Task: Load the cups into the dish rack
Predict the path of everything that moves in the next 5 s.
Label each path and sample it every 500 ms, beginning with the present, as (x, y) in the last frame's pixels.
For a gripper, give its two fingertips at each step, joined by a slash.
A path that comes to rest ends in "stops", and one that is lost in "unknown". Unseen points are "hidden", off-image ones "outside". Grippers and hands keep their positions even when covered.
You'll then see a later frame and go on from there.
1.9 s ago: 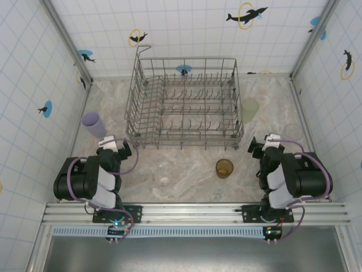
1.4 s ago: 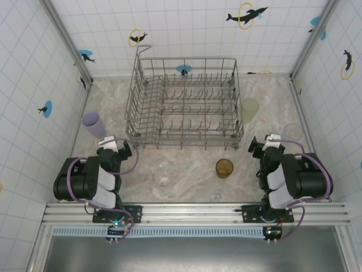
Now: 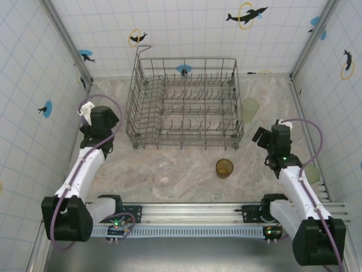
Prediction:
amber cup: (225, 168) (225, 168) (225, 168) (225, 168) (225, 168) (224, 169) (221, 171) (226, 166) (233, 158) (237, 138) (224, 113)
left gripper: (95, 121)/(115, 113) (123, 113)/(139, 111) (152, 112)/(165, 114) (180, 135)/(197, 137) (202, 154)/(219, 157) (209, 164)/(222, 167) (214, 168)/(218, 169) (217, 164)/(221, 165) (223, 156)/(227, 158) (227, 137)/(231, 138) (214, 113)/(218, 114)
right gripper: (259, 128)/(281, 135) (255, 132)/(276, 139) (252, 136)/(273, 142) (253, 138)/(274, 144) (254, 140)/(275, 146) (256, 140)/(277, 146) (258, 140)/(278, 146) (260, 140)/(281, 146) (268, 131)/(286, 139) (266, 122)/(283, 131) (257, 111)/(270, 119)

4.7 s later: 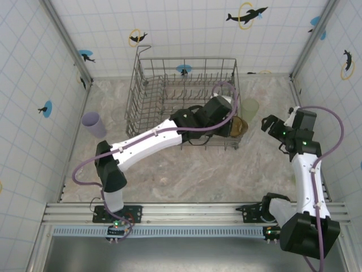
amber cup: (237, 127) (215, 104) (184, 96) (182, 94) (183, 93) (183, 95) (183, 97) (182, 99) (182, 97) (182, 93) (180, 88)
left gripper: (227, 127)/(231, 128) (205, 104)/(209, 105) (176, 97)/(178, 97) (176, 93)/(177, 96) (175, 93)/(176, 97) (175, 94)/(176, 99) (175, 97)/(176, 102) (174, 98)/(175, 103) (174, 94)/(174, 101) (173, 90)/(170, 97) (165, 90)/(161, 97)
right gripper: (263, 120)/(279, 128) (252, 106)/(264, 113) (222, 101)/(233, 111) (204, 99)/(215, 112) (198, 95)/(209, 108) (190, 92)/(196, 104) (186, 91)/(190, 105) (184, 89)/(190, 106) (185, 88)/(190, 104) (184, 84)/(191, 99) (180, 79)/(188, 93)

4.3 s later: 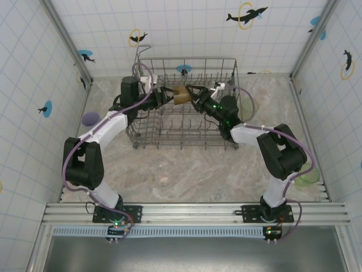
amber cup: (183, 95) (181, 90) (179, 86) (178, 82) (181, 82) (181, 85) (180, 89) (180, 92) stops
left gripper: (176, 91)/(173, 97) (168, 90)/(164, 97) (160, 90)/(156, 97) (153, 90)/(149, 97) stops
right gripper: (186, 86)/(192, 102) (182, 81)/(189, 96) (178, 77)/(186, 89) (175, 74)/(185, 83) (176, 77)/(189, 79) (176, 81)/(189, 82) (174, 85)/(188, 86) (171, 88)/(189, 88) (169, 84)/(194, 84) (169, 72)/(201, 72) (179, 73)/(213, 72)

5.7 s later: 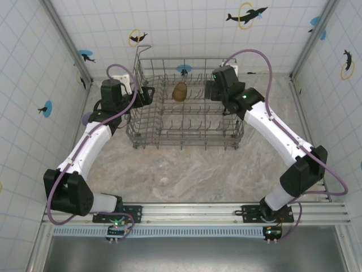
pale green frosted tumbler: hidden (248, 110) (248, 110) (248, 110) (248, 110) (248, 110) (253, 102) (257, 89) (244, 83) (230, 79) (215, 84)
left gripper: (154, 88)/(150, 96) (154, 88)/(150, 96) (154, 87)/(150, 95) (154, 88)/(150, 96) (154, 88)/(150, 96) (154, 88)/(150, 96) (154, 87)/(150, 95) (155, 85)/(151, 93) (162, 79)/(156, 89) (168, 74)/(161, 85) (171, 70)/(166, 83)
right gripper: (206, 84)/(242, 84) (234, 91)/(264, 97) (255, 96)/(270, 104) (252, 103)/(264, 110) (253, 105)/(260, 109) (253, 107)/(256, 108) (257, 100)/(260, 102) (263, 89)/(265, 91) (252, 85)/(254, 88) (240, 84)/(242, 86) (225, 87)/(226, 90)

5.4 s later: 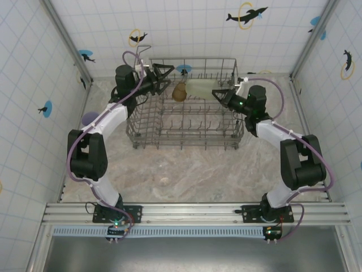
pale green frosted tumbler: (202, 88) (193, 83) (191, 83) (189, 84) (187, 85) (189, 85) (188, 77) (193, 79) (197, 81) (200, 83) (200, 86)
left gripper: (174, 67)/(170, 82) (178, 71)/(174, 86) (182, 75)/(179, 90) (183, 75)/(178, 91) (185, 76)/(179, 93) (187, 75)/(179, 91) (186, 68)/(178, 83) (189, 70)/(188, 81) (193, 72)/(198, 79) (194, 75)/(204, 79) (192, 79)/(206, 82)
right gripper: (212, 91)/(213, 93) (206, 84)/(206, 87) (204, 86)/(204, 88) (202, 87)/(202, 90) (201, 87)/(200, 92) (204, 86)/(204, 93) (210, 91)/(217, 102) (221, 101)/(231, 111) (233, 112)/(244, 119) (241, 119)/(255, 125) (244, 122)/(260, 126)

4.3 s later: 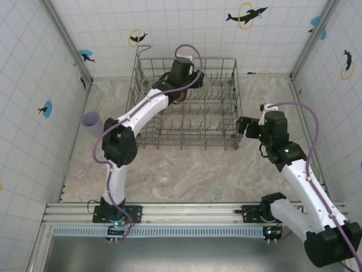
pale green frosted tumbler: (200, 82) (200, 85) (200, 88) (201, 92) stops
left gripper: (195, 74)/(204, 78) (193, 78)/(205, 81) (192, 82)/(207, 85) (193, 86)/(209, 89) (193, 88)/(212, 91) (191, 88)/(215, 91) (189, 73)/(213, 73) (180, 82)/(204, 82) (174, 90)/(198, 91) (170, 95)/(195, 96) (170, 97)/(194, 99)
right gripper: (240, 118)/(253, 124) (243, 121)/(258, 126) (245, 123)/(261, 126) (245, 123)/(261, 126) (244, 123)/(261, 126) (243, 123)/(260, 126) (242, 123)/(259, 126) (249, 119)/(266, 124) (262, 122)/(285, 128) (278, 132)/(301, 141) (282, 141)/(304, 151)

